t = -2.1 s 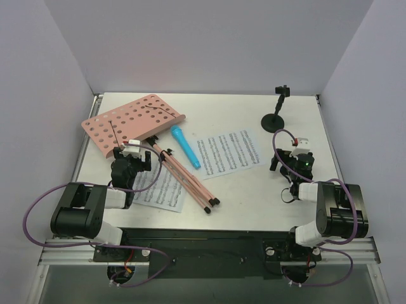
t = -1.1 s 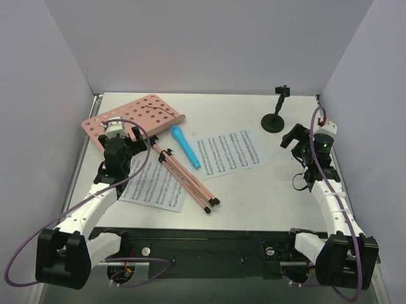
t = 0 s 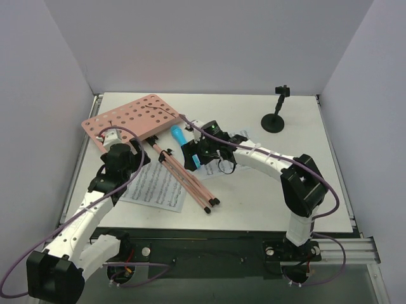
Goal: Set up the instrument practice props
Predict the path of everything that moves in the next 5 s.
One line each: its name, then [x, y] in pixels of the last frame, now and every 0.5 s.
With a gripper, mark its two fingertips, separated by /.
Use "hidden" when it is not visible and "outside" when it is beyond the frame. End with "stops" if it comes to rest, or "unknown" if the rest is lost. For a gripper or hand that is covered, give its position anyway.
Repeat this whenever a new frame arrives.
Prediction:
pink music stand: [147, 139] [147, 139] [145, 139] [145, 137] [148, 138] [149, 140] [149, 141] [148, 143] [149, 144] [153, 135] [163, 113]
robot's left gripper: [127, 162]/[146, 152] [136, 163]/[154, 154] [145, 162]/[160, 154] [147, 154]/[159, 146] [149, 152]/[160, 143] [150, 152]/[160, 143] [156, 151]/[163, 143] [157, 152]/[162, 146] [159, 153]/[162, 149] [163, 149]/[167, 146] [167, 136]/[171, 135]
robot's right gripper: [184, 167]/[199, 160] [176, 175]/[184, 170] [180, 170]/[180, 169] [176, 169]/[177, 169] [175, 170]/[176, 170] [176, 162]/[177, 163] [173, 164]/[174, 165] [171, 171]/[172, 171] [170, 174]/[171, 174] [172, 182]/[175, 182] [180, 186]/[186, 183]

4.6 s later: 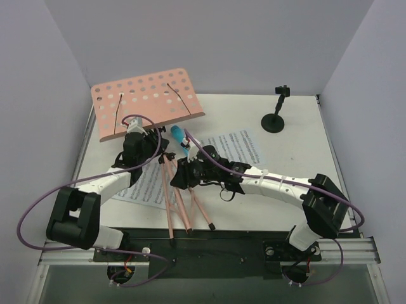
pink music stand: [152, 126] [167, 108] [182, 91] [201, 80] [204, 81] [203, 83] [204, 87] [202, 89] [199, 87] [194, 80] [193, 77]
sheet music page: [150, 184] [152, 183] [155, 181] [161, 175] [161, 175] [158, 175] [155, 175] [155, 175] stops
sheet music page: [228, 153] [228, 153] [228, 153] [228, 153] [228, 153] [229, 153] [231, 153] [234, 152] stops
robot's left gripper: [164, 142]/[168, 140] [168, 135]/[172, 134] [186, 121]/[190, 123] [202, 113]/[206, 117] [206, 111]/[210, 115] [206, 110]/[209, 115] [205, 115]/[209, 121] [206, 118]/[210, 124] [209, 106]/[212, 112] [204, 103]/[208, 109] [198, 102]/[202, 108]
robot's right gripper: [172, 183]/[176, 181] [182, 186]/[188, 183] [189, 179]/[195, 175] [196, 182]/[202, 178] [201, 169]/[205, 166] [203, 163]/[204, 162] [209, 161]/[210, 160] [220, 158]/[222, 157] [222, 155]/[224, 154] [222, 154]/[224, 153] [225, 151]/[227, 150]

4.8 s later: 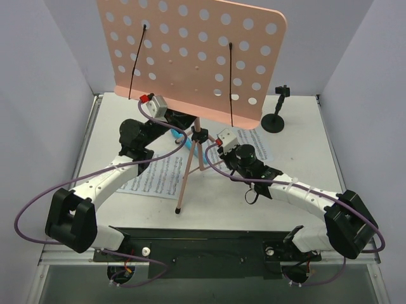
pink music stand: [192, 76] [196, 78] [201, 80] [210, 79] [219, 79] stops
blue toy microphone: [189, 144] [191, 143] [193, 143] [195, 141] stops
robot's left gripper: [199, 102]/[202, 107] [199, 105]/[202, 111] [202, 106]/[206, 112] [209, 107]/[213, 113] [211, 107]/[221, 129] [203, 119]/[214, 140] [180, 127]/[196, 141] [186, 135]/[200, 148] [194, 147]/[207, 161] [195, 150]/[208, 163] [197, 151]/[210, 165]
robot's right gripper: [224, 152]/[226, 150] [224, 152]/[227, 151] [226, 154]/[229, 152] [230, 155]/[237, 153] [237, 157]/[252, 155] [236, 166]/[250, 163] [248, 167]/[261, 166] [240, 163]/[248, 162] [229, 144]/[233, 145] [221, 139]/[223, 141] [221, 138]/[222, 140]

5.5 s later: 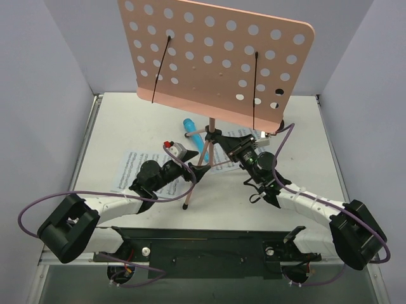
pink music stand: [214, 77] [211, 75] [207, 73] stops
robot's left gripper: [198, 153]/[211, 166] [199, 154]/[211, 168] [200, 155]/[212, 169] [200, 155]/[212, 170] [199, 155]/[211, 169] [197, 153]/[210, 167] [199, 155]/[205, 161] [200, 156]/[203, 158] stops
robot's right gripper: [218, 136]/[218, 136] [216, 136]/[216, 136] [218, 137]/[211, 147] [227, 149]/[231, 153] [224, 167]/[232, 161] [213, 153]/[218, 147] [209, 144]/[213, 139] [208, 139]/[210, 137] [209, 137]/[210, 136] [209, 134]/[210, 133] [211, 132]/[212, 132]

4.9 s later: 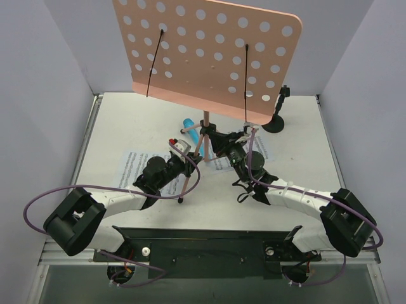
pink music stand: [206, 70] [211, 73] [208, 72] [206, 73] [205, 74] [205, 74] [205, 74] [203, 75] [202, 75] [198, 73] [195, 73]
robot's right gripper: [211, 132]/[212, 132] [216, 134]/[216, 135] [215, 133]/[215, 134] [234, 135]/[237, 145] [226, 161]/[242, 153] [212, 158]/[221, 142] [207, 154]/[212, 142] [204, 147]/[207, 139] [206, 139]/[206, 138] [204, 136]/[205, 136] [203, 133]/[203, 134]

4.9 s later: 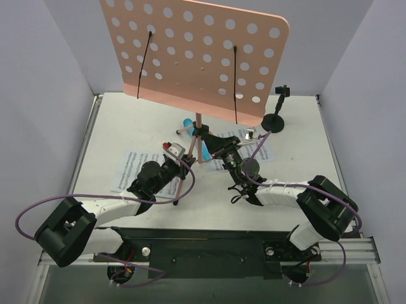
robot's right gripper: [204, 134]/[204, 134] [203, 133]/[202, 134] [209, 135]/[206, 141] [221, 135]/[237, 134] [214, 152]/[224, 141] [210, 168]/[215, 157] [203, 156]/[208, 147] [199, 149]/[202, 141] [201, 147]/[203, 140] [201, 145]/[203, 139] [203, 142]/[205, 135]

